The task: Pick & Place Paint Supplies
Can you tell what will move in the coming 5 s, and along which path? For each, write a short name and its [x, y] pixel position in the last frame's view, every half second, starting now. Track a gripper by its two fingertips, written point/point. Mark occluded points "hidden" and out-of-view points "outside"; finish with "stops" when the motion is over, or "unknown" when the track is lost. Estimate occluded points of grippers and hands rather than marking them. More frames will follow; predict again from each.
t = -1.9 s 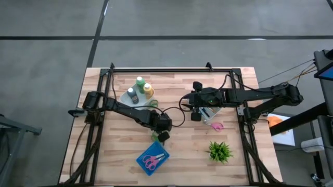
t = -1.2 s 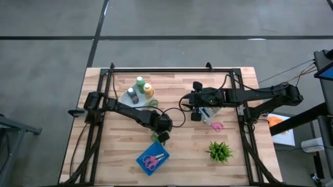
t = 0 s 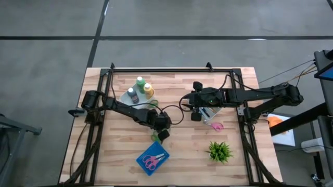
robot's left gripper: [162, 128]/[162, 128] [162, 128]/[163, 128] [164, 127]/[164, 127] [166, 124]/[166, 124] [164, 125]/[164, 125] [164, 125]/[164, 126] [164, 125]/[165, 127] [163, 124]/[165, 126] [162, 125]/[164, 127] [166, 129]/[168, 130] [165, 128]/[169, 131]

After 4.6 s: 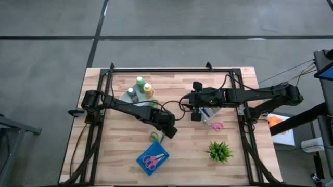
green scissors: [165, 133] [165, 133] [165, 133] [163, 133] [158, 130] [154, 128] stops
robot's left gripper: [167, 128]/[168, 130] [165, 128]/[169, 130] [165, 129]/[168, 131] [164, 128]/[167, 130] [157, 124]/[160, 126] [152, 123]/[156, 124] [151, 123]/[155, 123] [152, 123]/[155, 123] stops

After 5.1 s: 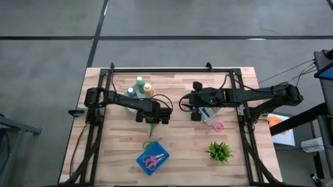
robot's left gripper: [153, 121]/[154, 121] [154, 121]/[155, 122] [154, 121]/[156, 122] [154, 122]/[157, 122] [158, 118]/[161, 119] [161, 121]/[163, 123] [162, 122]/[163, 125] [162, 122]/[162, 125] [157, 120]/[159, 122] [156, 117]/[158, 119] [157, 117]/[157, 118]

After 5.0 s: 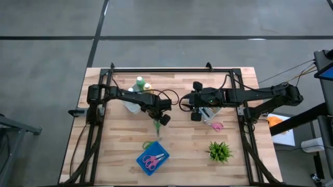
robot's left gripper: [157, 117]/[157, 118] [157, 117]/[157, 117] [158, 116]/[158, 116] [158, 116]/[158, 116] [162, 120]/[164, 122] [164, 120]/[166, 122] [163, 121]/[165, 124] [162, 122]/[162, 122] [162, 122]/[163, 122] [163, 121]/[163, 121] [160, 121]/[160, 122]

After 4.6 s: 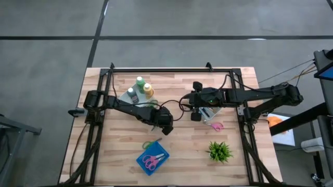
green scissors: [158, 123] [156, 132] [154, 142] [152, 151] [154, 154] [155, 157] stops
robot's left gripper: [164, 121]/[164, 121] [160, 121]/[160, 121] [158, 129]/[158, 129] [156, 149]/[157, 149] [159, 154]/[159, 154] [160, 156]/[160, 156] [160, 154]/[161, 157] [160, 152]/[161, 155] [153, 137]/[155, 140] [144, 132]/[146, 135] [140, 128]/[142, 130]

